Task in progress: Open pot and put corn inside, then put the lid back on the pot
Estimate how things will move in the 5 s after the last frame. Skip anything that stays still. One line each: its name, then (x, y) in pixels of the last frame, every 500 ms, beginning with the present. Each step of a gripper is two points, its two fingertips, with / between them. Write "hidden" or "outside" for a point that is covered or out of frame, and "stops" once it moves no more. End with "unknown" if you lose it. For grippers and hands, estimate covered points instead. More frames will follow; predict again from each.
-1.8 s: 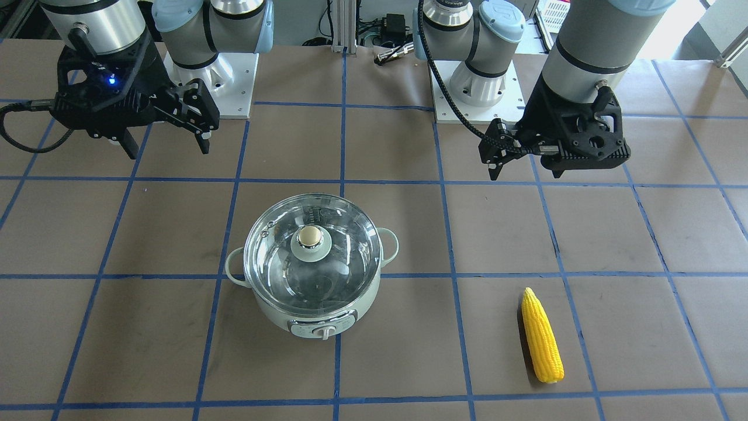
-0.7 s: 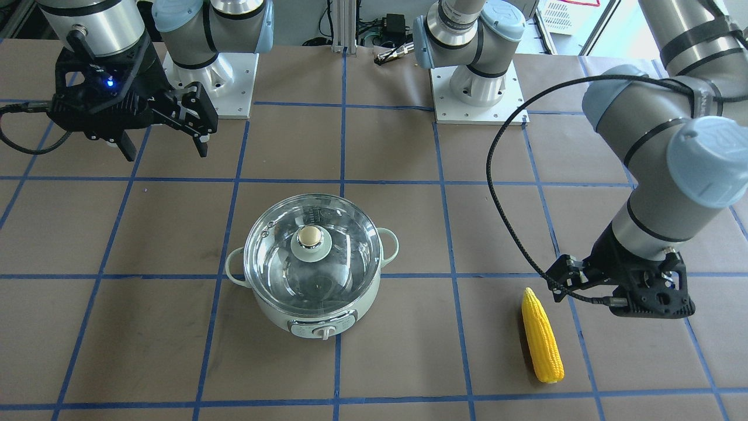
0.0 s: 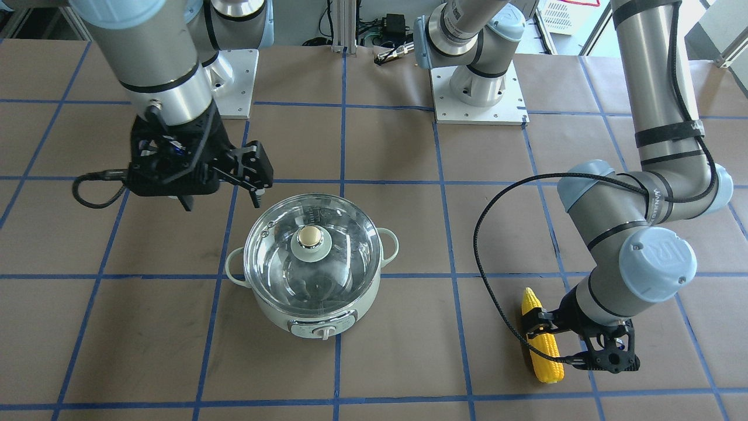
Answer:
glass pot lid: (312, 250) (312, 250) (312, 250) (312, 250) (312, 250) (312, 250) (273, 239) (214, 222) (155, 204) (138, 199) (135, 197)
yellow corn cob: (542, 336) (542, 336) (544, 334) (548, 330) (550, 314) (553, 295) (514, 278) (452, 262) (391, 245) (357, 245) (333, 250)
robot's left gripper: (579, 335)/(532, 334) (567, 343)/(523, 342) (553, 345)/(520, 344) (548, 342)/(532, 342) (566, 316)/(550, 317) (566, 299)/(549, 302) (526, 294)/(509, 297) (481, 284)/(463, 285) (399, 258)/(381, 260) (353, 251)/(335, 251) (333, 254)/(316, 253)
robot's right gripper: (252, 205)/(189, 206) (329, 231)/(273, 232) (334, 236)/(282, 233) (337, 241)/(286, 239) (337, 245)/(287, 243) (322, 249)/(295, 247) (319, 244)/(291, 243) (229, 218)/(196, 217) (150, 188)/(116, 189) (144, 187)/(109, 187) (143, 184)/(108, 184)

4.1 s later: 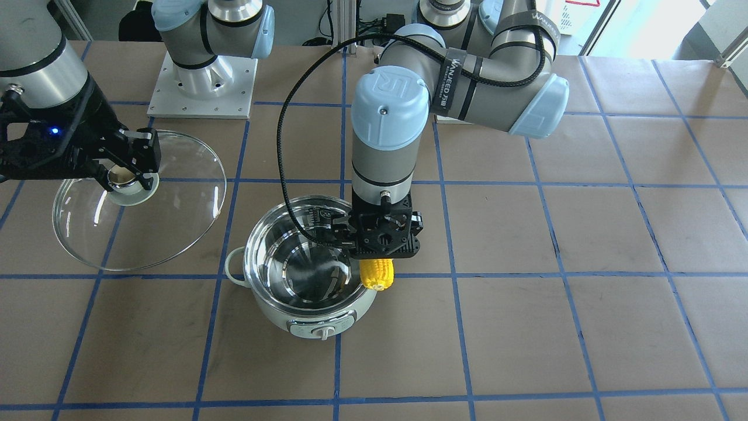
glass pot lid: (140, 200) (137, 199) (134, 197) (155, 202) (192, 212) (230, 221) (258, 230) (280, 238) (303, 246) (310, 249) (311, 250)
yellow corn cob: (375, 241) (351, 246) (327, 252) (316, 256) (316, 261) stops
robot's left gripper: (382, 254)/(364, 255) (348, 251)/(331, 251) (328, 257)/(312, 256) (333, 260)/(302, 257) (359, 239)/(309, 235) (439, 237)/(384, 236) (554, 212)/(495, 216) (566, 203)/(506, 206) (563, 203)/(503, 206) stops
robot's right gripper: (148, 187)/(113, 187) (143, 186)/(109, 187) (142, 184)/(107, 184) (142, 183)/(107, 183) (144, 184)/(110, 184) (208, 199)/(174, 201) (296, 226)/(266, 227) (315, 237)/(286, 238) (319, 244)/(292, 245) stops

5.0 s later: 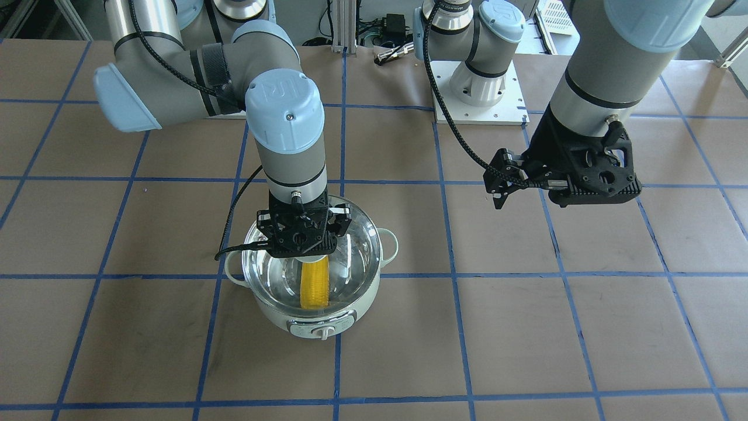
robot's right gripper: (323, 248)/(295, 249) (323, 251)/(296, 252) (323, 250)/(296, 252) (321, 247)/(294, 248) (322, 247)/(295, 248) (322, 247)/(295, 249) (331, 239)/(278, 244) (252, 201)/(188, 202) (199, 162)/(131, 164) stops

